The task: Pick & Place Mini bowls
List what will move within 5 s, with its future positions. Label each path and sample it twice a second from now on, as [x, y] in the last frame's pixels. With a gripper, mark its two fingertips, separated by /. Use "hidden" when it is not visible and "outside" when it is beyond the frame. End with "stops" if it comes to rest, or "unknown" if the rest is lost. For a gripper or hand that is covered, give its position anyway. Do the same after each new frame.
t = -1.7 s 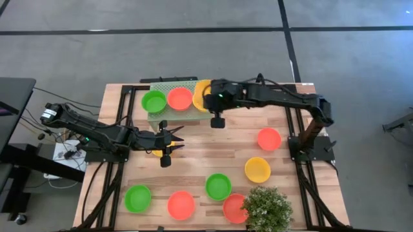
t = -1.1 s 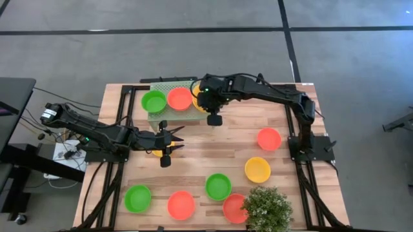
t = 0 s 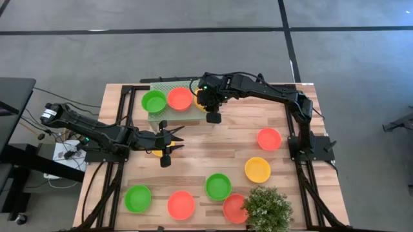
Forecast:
red mini bowl: [269, 139] [269, 139] [269, 139] [269, 139] [269, 139] [269, 139] [269, 139] [269, 139] [269, 139] [266, 139] [258, 137]
robot's right gripper: [204, 109]/[204, 106] [202, 110]/[202, 103] [202, 106]/[202, 106] [202, 108]/[202, 104] [210, 121]/[209, 114] [228, 130]/[229, 124] [255, 144]/[259, 141] [254, 145]/[259, 143] [256, 146]/[261, 143] [254, 145]/[256, 144] [249, 142]/[249, 142]

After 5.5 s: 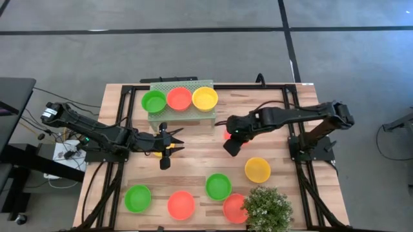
red mini bowl: [236, 134] [197, 123] [191, 109] [184, 94] [182, 88] [181, 90] [180, 94] stops
robot's left gripper: [184, 143]/[184, 148] [178, 141]/[178, 146] [169, 128]/[170, 133] [169, 128]/[170, 133] [169, 129]/[170, 133] [169, 129]/[170, 133] [169, 129]/[170, 133] [169, 129]/[170, 133] [169, 129]/[170, 133] [169, 130]/[170, 134] [174, 145]/[174, 149]
robot's right gripper: [231, 141]/[231, 141] [201, 134]/[201, 134] [184, 110]/[184, 110] [185, 103]/[185, 103] [188, 101]/[188, 101] [188, 100]/[188, 99] [188, 99]/[187, 96] [187, 102]/[186, 99] [185, 105]/[185, 104] [184, 101]/[184, 100] [208, 126]/[208, 126]

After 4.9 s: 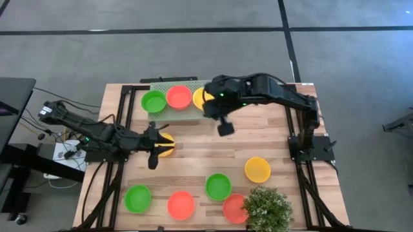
green mini bowl: [137, 198] [137, 198] [137, 198] [141, 196] [144, 194] [147, 170] [149, 132] [151, 101] stops
robot's left gripper: [174, 143]/[174, 147] [160, 163]/[159, 168] [149, 175]/[148, 182] [141, 179]/[141, 186] [144, 182]/[144, 182] [149, 160]/[149, 160] [146, 110]/[146, 111] [139, 96]/[139, 96] [140, 98]/[140, 98] stops
robot's right gripper: [204, 116]/[204, 116] [216, 144]/[216, 144] [210, 149]/[210, 149] [210, 150]/[210, 150] [210, 150]/[210, 150] stops

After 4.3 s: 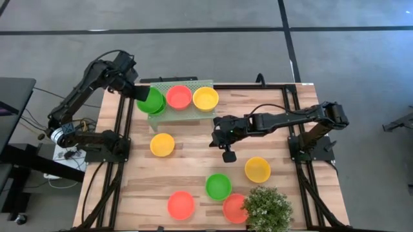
yellow mini bowl: [257, 169] [257, 169] [257, 169] [257, 169] [257, 169] [257, 169] [257, 169] [257, 169] [252, 162] [244, 149] [215, 114]
robot's left gripper: [138, 98]/[138, 98] [140, 100]/[140, 100] [138, 98]/[141, 99] [139, 98]/[141, 100] [159, 120]/[159, 124] [171, 131]/[171, 135] [173, 138]/[173, 141] stops
robot's right gripper: [209, 146]/[209, 146] [209, 146]/[209, 146] [209, 146]/[209, 146] [209, 146]/[209, 146] [209, 148]/[209, 148] [210, 152]/[209, 148] [237, 163]/[240, 160] [244, 173]/[247, 170] [249, 167]/[249, 167] [242, 160]/[242, 160] [218, 123]/[218, 123]

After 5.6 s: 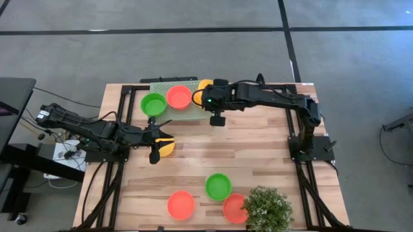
red mini bowl: [181, 205] [181, 205] [181, 205] [181, 205] [181, 205] [181, 205] [181, 205] [181, 205] [180, 202] [183, 188] [177, 122]
robot's left gripper: [173, 137]/[174, 141] [174, 137]/[174, 141] [174, 137]/[174, 141] [174, 137]/[175, 141] [176, 154]/[175, 158] [181, 174]/[180, 178] [185, 187]/[183, 191] [185, 188]/[182, 195] [183, 186]/[182, 192] [186, 176]/[186, 176] [175, 109]/[175, 110]
robot's right gripper: [211, 103]/[211, 103] [211, 105]/[211, 105] [214, 106]/[214, 106] [214, 107]/[213, 105] [210, 118]/[209, 115] [219, 149]/[219, 149] [220, 149]/[220, 149] [220, 147]/[220, 147] stops

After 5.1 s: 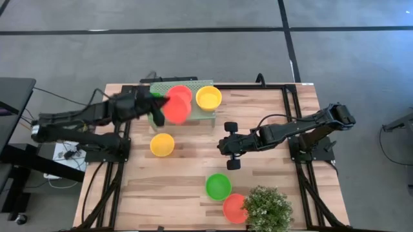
red mini bowl: [176, 109] [175, 90] [177, 90] [178, 93] stops
robot's left gripper: [170, 98]/[170, 99] [167, 83]/[167, 83] [170, 85]/[170, 85] [170, 86]/[171, 87] [167, 84]/[169, 85] [169, 85]/[169, 85] [169, 86]/[170, 86] [169, 84]/[171, 86] [175, 96]/[175, 98] [179, 114]/[179, 114] [179, 118]/[179, 118]
robot's right gripper: [217, 147]/[217, 147] [217, 147]/[217, 147] [217, 147]/[217, 147] [217, 147]/[217, 147] [217, 147]/[217, 147] [217, 143]/[217, 143] [217, 143]/[217, 143] [217, 143]/[217, 143] [220, 114]/[220, 114] [221, 101]/[221, 101] [218, 100]/[218, 100]

